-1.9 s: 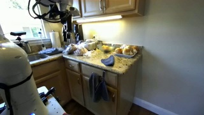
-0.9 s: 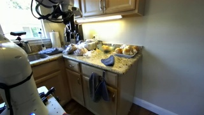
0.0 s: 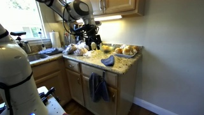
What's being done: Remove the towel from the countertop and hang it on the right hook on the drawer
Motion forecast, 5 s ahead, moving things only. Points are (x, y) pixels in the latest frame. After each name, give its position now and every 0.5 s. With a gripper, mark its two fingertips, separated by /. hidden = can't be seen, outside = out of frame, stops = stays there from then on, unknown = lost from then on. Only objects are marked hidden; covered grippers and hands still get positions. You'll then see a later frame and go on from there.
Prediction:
gripper: (99, 49)/(91, 50) (100, 50)/(92, 51) (104, 50)/(96, 51) (108, 52)/(99, 53) (109, 52)/(100, 53) (109, 52)/(100, 53) (109, 52)/(100, 53) (109, 52)/(100, 53) (109, 52)/(100, 53) (113, 51)/(104, 52) (115, 52)/(107, 53)

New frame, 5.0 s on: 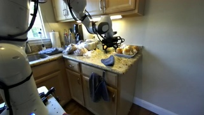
blue towel: (108, 61) (108, 61) (108, 61) (108, 61) (108, 61) (109, 61) (109, 61) (107, 62) (103, 64) (100, 65) (99, 67)
gripper: (115, 52)/(107, 53) (116, 52)/(108, 54) (117, 53)/(109, 55) (117, 56)/(110, 57) (116, 57)/(109, 59) (114, 58)/(111, 59) (113, 58)/(112, 58) (111, 56)/(110, 57) (108, 57)/(107, 57) (106, 57)/(105, 57) (105, 58)/(104, 58)

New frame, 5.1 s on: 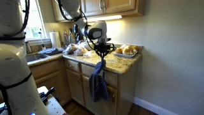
blue towel: (99, 67) (93, 73) (91, 75) (89, 77) (86, 82) (87, 88) (92, 89) (95, 90) (98, 92) (100, 94) (100, 95)
gripper: (103, 59)/(102, 59) (97, 63)/(96, 63) (93, 66)/(92, 66) (93, 66)/(92, 66) (90, 71)/(89, 71) (91, 77)/(90, 76) (96, 78)/(95, 77) (98, 79)/(97, 79) (101, 81)/(100, 81) (102, 83)/(101, 83) (103, 84)/(102, 84)

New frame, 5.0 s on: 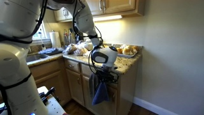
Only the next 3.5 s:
blue towel: (100, 95) (101, 95) (100, 94) (99, 92) (97, 92) (97, 92) (99, 93) (102, 94)
gripper: (103, 84)/(102, 84) (102, 84)/(101, 84) (101, 84)/(100, 83) (100, 82)/(99, 82) (99, 80)/(98, 80) (100, 82)/(99, 81) (101, 82)/(98, 81) (104, 80)/(97, 78)

